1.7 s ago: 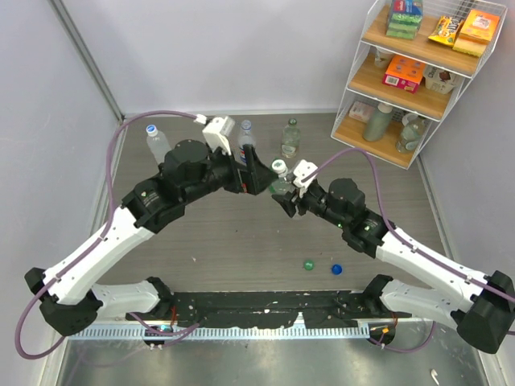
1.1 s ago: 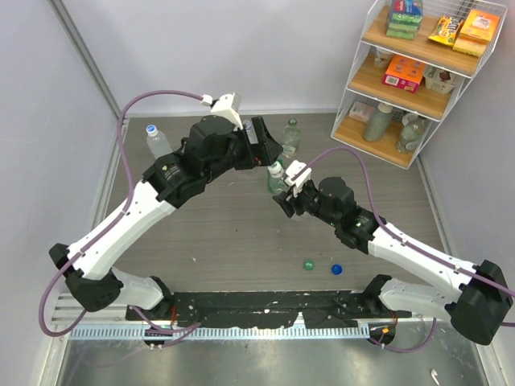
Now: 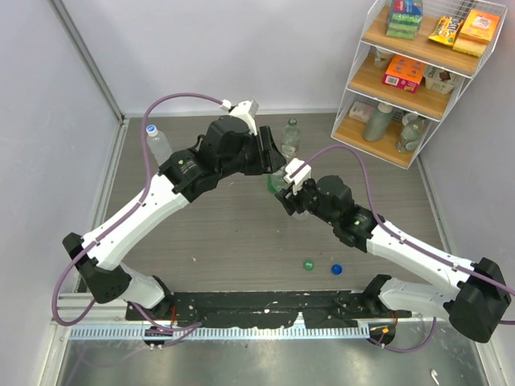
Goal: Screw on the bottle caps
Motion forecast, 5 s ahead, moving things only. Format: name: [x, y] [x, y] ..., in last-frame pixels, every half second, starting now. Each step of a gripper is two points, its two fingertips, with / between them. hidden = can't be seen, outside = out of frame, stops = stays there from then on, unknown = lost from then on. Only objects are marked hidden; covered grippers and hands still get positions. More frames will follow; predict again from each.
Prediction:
clear plastic bottle: [291, 195] [292, 196] [293, 201] [294, 208] [293, 212] [293, 203] [294, 185] [293, 185] [291, 191] stops
white bottle cap: hidden hidden hidden [283, 181] [285, 185] [285, 177] [286, 159] hidden hidden hidden hidden
robot's left gripper: [269, 161]/[285, 159] [273, 162]/[283, 161] [277, 168]/[286, 168] [287, 175]/[292, 180] [288, 182]/[291, 191] [287, 192]/[293, 219] [266, 172]/[289, 189] [252, 154]/[281, 158] [260, 154]/[284, 152] [267, 156]/[283, 155] [269, 160]/[282, 158]
robot's right gripper: [277, 194]/[289, 181] [277, 194]/[289, 181] [278, 203]/[289, 189] [278, 214]/[284, 198] [278, 222]/[279, 205] [279, 217]/[278, 198] [280, 186]/[289, 170] [278, 191]/[288, 177] stops

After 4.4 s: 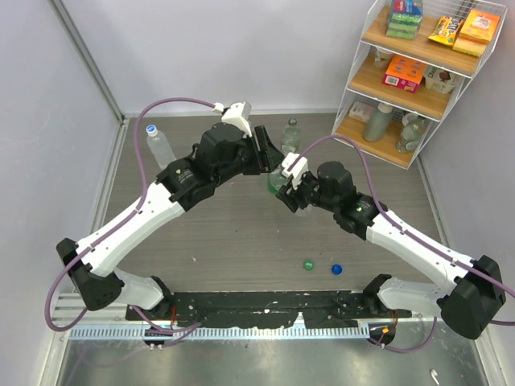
clear plastic bottle: [291, 191] [291, 191] [292, 199] [293, 209] [291, 220] [288, 227] [284, 211] [286, 196] stops
white bottle cap: hidden hidden hidden [278, 184] [278, 199] [277, 209] [274, 191] [273, 169] stops
robot's left gripper: [267, 156]/[283, 155] [269, 159]/[283, 157] [273, 161]/[282, 160] [279, 179]/[285, 183] [285, 203]/[285, 213] [290, 205]/[282, 232] [276, 191]/[283, 220] [258, 164]/[281, 176] [260, 158]/[276, 158] [265, 159]/[277, 158] [270, 166]/[281, 167]
robot's right gripper: [278, 195]/[287, 180] [278, 193]/[288, 179] [278, 193]/[288, 179] [277, 218]/[283, 202] [280, 240]/[279, 222] [278, 240]/[274, 221] [273, 219]/[274, 200] [275, 201]/[284, 187] [274, 200]/[283, 187] [273, 203]/[282, 190] [274, 207]/[282, 193]

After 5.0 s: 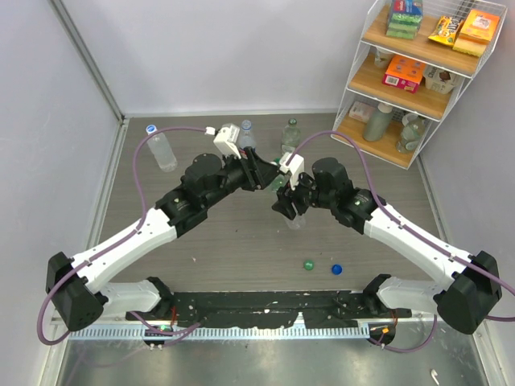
clear plastic bottle: [286, 200] [286, 201] [286, 203] [287, 205] [288, 215] [289, 228] [287, 228] [285, 211] [285, 197] stops
white bottle cap: [274, 168] [273, 169] hidden hidden [277, 189] [277, 204] [277, 207] [273, 185] [270, 166] stops
robot's left gripper: [271, 167]/[281, 167] [269, 167]/[280, 167] [269, 166]/[279, 166] [270, 167]/[278, 168] [279, 181]/[284, 187] [286, 204]/[284, 214] [288, 209]/[276, 239] [260, 178]/[272, 206] [243, 155]/[266, 162] [246, 155]/[268, 152] [253, 161]/[273, 157]
robot's right gripper: [274, 207]/[282, 194] [273, 208]/[282, 195] [273, 210]/[281, 196] [274, 211]/[282, 197] [276, 225]/[278, 209] [280, 244]/[276, 226] [279, 243]/[274, 224] [270, 220]/[272, 203] [274, 203]/[282, 189] stops

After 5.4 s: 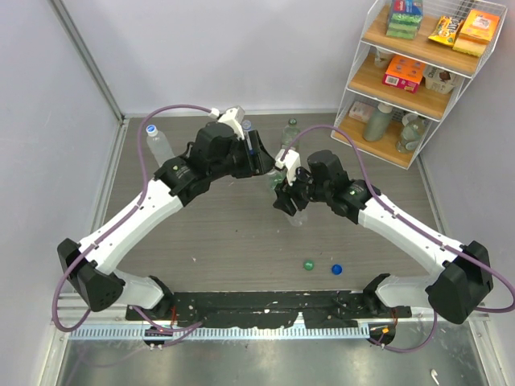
clear plastic bottle: [286, 198] [286, 199] [286, 200] [285, 210] [285, 220] [284, 219] [282, 213] [285, 199] [286, 194] stops
white bottle cap: [270, 168] [270, 169] [270, 170] [269, 180] [268, 193] [270, 195] [273, 191] [273, 172] [272, 165] stops
robot's left gripper: [260, 165]/[276, 163] [264, 166]/[276, 164] [267, 166]/[274, 165] [269, 177]/[274, 180] [273, 192]/[272, 201] [275, 200]/[271, 209] [273, 195]/[269, 222] [245, 158]/[265, 177] [250, 151]/[271, 158] [262, 152]/[277, 155] [269, 156]/[281, 159]
robot's right gripper: [275, 205]/[284, 192] [275, 205]/[283, 192] [275, 206]/[283, 193] [273, 220]/[276, 205] [274, 234]/[271, 218] [276, 240]/[272, 224] [272, 226]/[268, 207] [272, 206]/[277, 189] [274, 203]/[281, 188] [276, 203]/[284, 189] [277, 200]/[285, 186]

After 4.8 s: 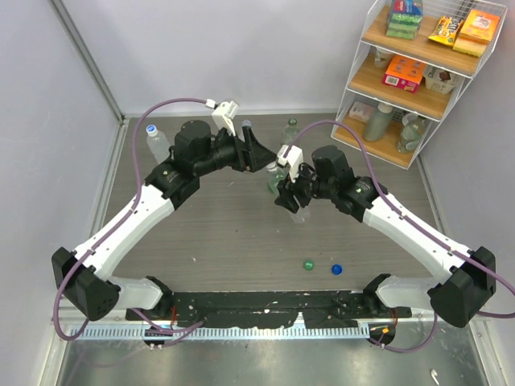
clear plastic bottle: [288, 195] [288, 194] [288, 194] [287, 194] [288, 196] [288, 207] [286, 219] [285, 215] [285, 209] [286, 204] [287, 198]
white bottle cap: [271, 164] hidden hidden hidden hidden hidden [271, 193] [270, 191] [269, 185] [269, 178] [269, 171]
robot's left gripper: [264, 153]/[277, 155] [274, 159]/[283, 161] [273, 158]/[281, 160] [271, 158]/[279, 160] [272, 159]/[279, 161] [282, 173]/[284, 179] [283, 195]/[279, 204] [289, 193]/[274, 214] [286, 180]/[284, 206] [251, 167]/[268, 188] [245, 162]/[265, 161]
robot's right gripper: [277, 201]/[285, 188] [277, 199]/[285, 186] [276, 200]/[285, 187] [276, 200]/[284, 186] [275, 201]/[284, 187] [275, 217]/[278, 201] [274, 233]/[271, 216] [275, 232]/[272, 214] [272, 220]/[272, 203] [271, 216]/[273, 199] [276, 202]/[284, 188]

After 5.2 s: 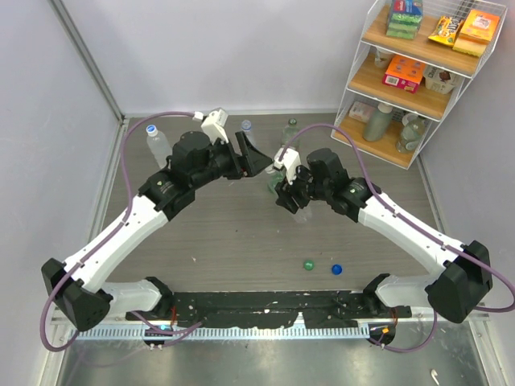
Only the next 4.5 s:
clear plastic bottle: [288, 195] [289, 196] [290, 197] [290, 197] [290, 198] [295, 208] [294, 226] [290, 231] [288, 224] [286, 216]
white bottle cap: [270, 167] [270, 168] [270, 168] [270, 169] [270, 170] [275, 181] [276, 202] [275, 212] [274, 204] [274, 196]
robot's left gripper: [253, 161]/[271, 159] [258, 161]/[271, 159] [261, 165]/[273, 164] [266, 168]/[276, 167] [268, 167]/[275, 167] [275, 179]/[279, 182] [282, 200]/[280, 208] [281, 210]/[276, 220] [285, 198]/[276, 229] [257, 173]/[271, 193]
robot's right gripper: [278, 202]/[286, 188] [279, 203]/[287, 189] [279, 204]/[287, 190] [279, 204]/[287, 191] [279, 205]/[287, 191] [282, 217]/[287, 201] [285, 239]/[283, 222] [282, 246]/[275, 229] [275, 234]/[270, 216] [275, 220]/[276, 202]

